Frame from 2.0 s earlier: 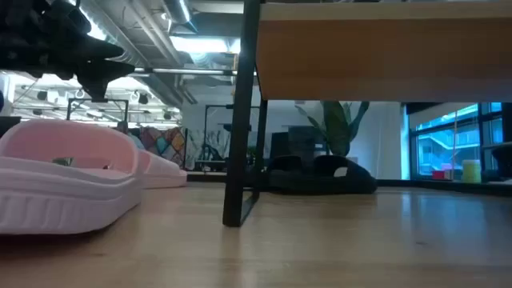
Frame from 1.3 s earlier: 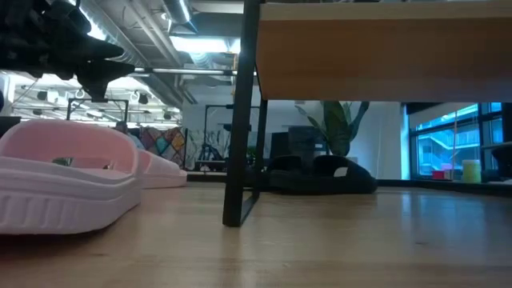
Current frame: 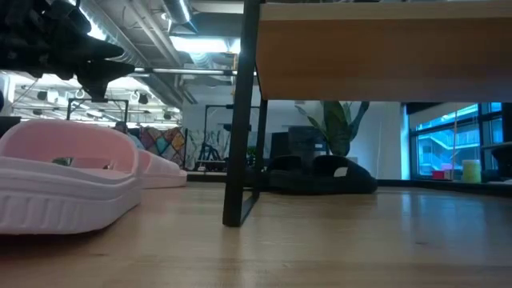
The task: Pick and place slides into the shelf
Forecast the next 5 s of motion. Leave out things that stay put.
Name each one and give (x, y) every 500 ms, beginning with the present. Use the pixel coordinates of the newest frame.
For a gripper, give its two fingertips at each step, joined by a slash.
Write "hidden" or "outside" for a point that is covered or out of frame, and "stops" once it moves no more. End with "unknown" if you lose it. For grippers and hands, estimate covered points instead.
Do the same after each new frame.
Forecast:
robot's left gripper: (134, 68)/(123, 53) (134, 68)/(123, 53) (134, 68)/(123, 53) (136, 71)/(128, 57) (140, 75)/(136, 61) (150, 59)/(148, 45) (217, 87)/(218, 84) (268, 103)/(268, 104) (269, 109)/(272, 112) (271, 136)/(270, 147) (280, 142)/(280, 155)

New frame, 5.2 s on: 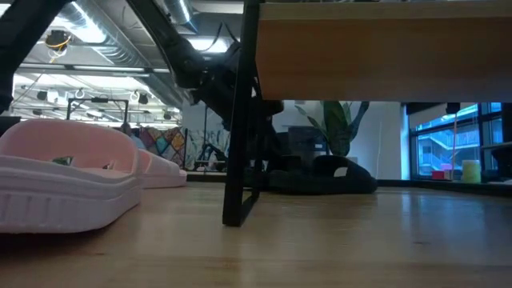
black slide sandal: (277, 174) (275, 173) (252, 115) (229, 57) hidden hidden hidden hidden hidden hidden hidden
robot's left gripper: (282, 147)/(282, 161) (281, 155)/(282, 165) (282, 157)/(282, 157) (252, 82)/(252, 82) (242, 26)/(242, 26) outside outside outside (308, 19)/(308, 19) (306, 22)/(307, 22) (304, 23)/(304, 23)
robot's right gripper: (392, 84)/(393, 84) (392, 85)/(393, 86) (392, 85)/(393, 86) (392, 85)/(393, 86) (392, 86)/(393, 87) (392, 86)/(393, 87) (392, 86)/(393, 87) (392, 86)/(393, 87) (392, 86)/(392, 87) (396, 55)/(396, 56) (406, 10)/(402, 24)

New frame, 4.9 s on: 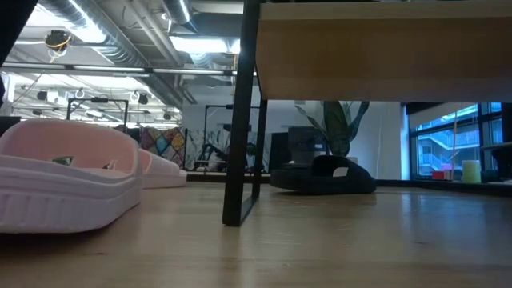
robot's left gripper: (304, 23)/(304, 23) (305, 24)/(305, 24) (305, 24)/(305, 24) (305, 22)/(305, 22) (303, 19)/(303, 19) (302, 22)/(302, 22) (301, 20)/(301, 20) (302, 18)/(307, 19) (301, 9)/(315, 6) outside outside
robot's right gripper: (407, 7)/(404, 15) (411, 1)/(402, 32) (381, 9)/(381, 37) (361, 24)/(363, 49) (343, 53)/(347, 76) (335, 44)/(338, 68) (332, 49)/(332, 60) (332, 51)/(332, 56) (332, 50)/(332, 56) (324, 42)/(323, 48) (311, 54)/(311, 60)

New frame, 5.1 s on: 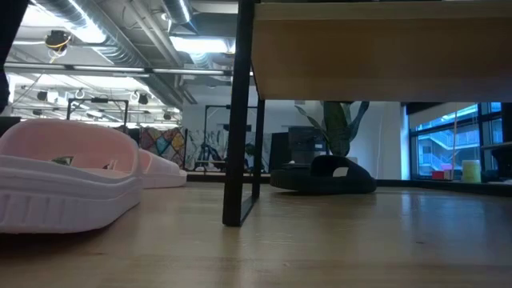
wooden shelf with black metal frame: (373, 84) (374, 84) (373, 84) (368, 83) (364, 83) stops
robot's left gripper: outside (278, 10)/outside (260, 34)/(263, 21) (260, 34)/(263, 21) (260, 34)/(263, 21) (260, 34)/(263, 21) (260, 34)/(263, 21) (259, 36)/(263, 23) stops
robot's right gripper: (312, 52)/(312, 58) (313, 52)/(313, 58) (315, 52)/(316, 58) (307, 63)/(307, 68) (314, 69)/(315, 79) (313, 76)/(314, 86) (316, 74)/(319, 94) (319, 68)/(321, 87) (317, 83)/(322, 91) (309, 96)/(313, 103) (306, 90)/(309, 98)

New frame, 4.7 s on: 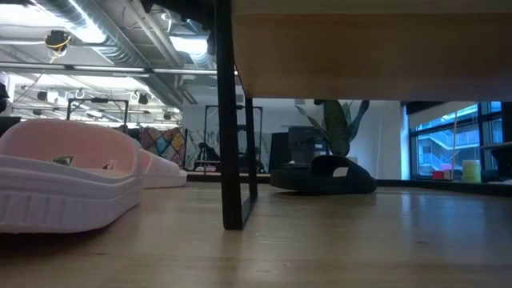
robot's left gripper: (258, 38)/(262, 25) (258, 38)/(262, 26) (258, 38)/(262, 26) (258, 38)/(262, 26) (247, 57)/(250, 45) (255, 86)/(256, 76) (281, 109)/(279, 108) (311, 142)/(308, 144) (320, 149)/(319, 153) (321, 160)/(320, 166) (326, 163)/(326, 166)
robot's right gripper: (309, 94)/(313, 102) (303, 86)/(306, 95) (296, 76)/(300, 88) (308, 78)/(313, 86) (355, 59)/(363, 68) (346, 60)/(353, 70) (351, 66)/(359, 74) (355, 71)/(363, 78) (359, 75)/(367, 82) stops

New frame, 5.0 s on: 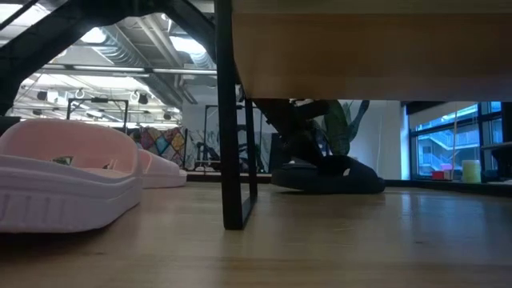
black slide sandal: (329, 177) (319, 173) (298, 139) hidden hidden hidden hidden hidden hidden hidden hidden
robot's left gripper: (326, 163)/(326, 166) (324, 163)/(324, 163) (305, 129)/(305, 129) (282, 83)/(282, 83) (297, 5)/(297, 5) outside outside (344, 8)/(344, 8) (339, 19)/(339, 19) (343, 16)/(343, 16) (343, 16)/(343, 16)
robot's right gripper: (359, 75)/(367, 82) (363, 78)/(371, 85) (363, 78)/(371, 85) (362, 78)/(370, 84) (362, 77)/(371, 84) (365, 80)/(373, 86) (383, 91)/(390, 95) (375, 41)/(381, 48) (400, 3)/(405, 15) (393, 15)/(397, 28) (389, 36)/(398, 50)

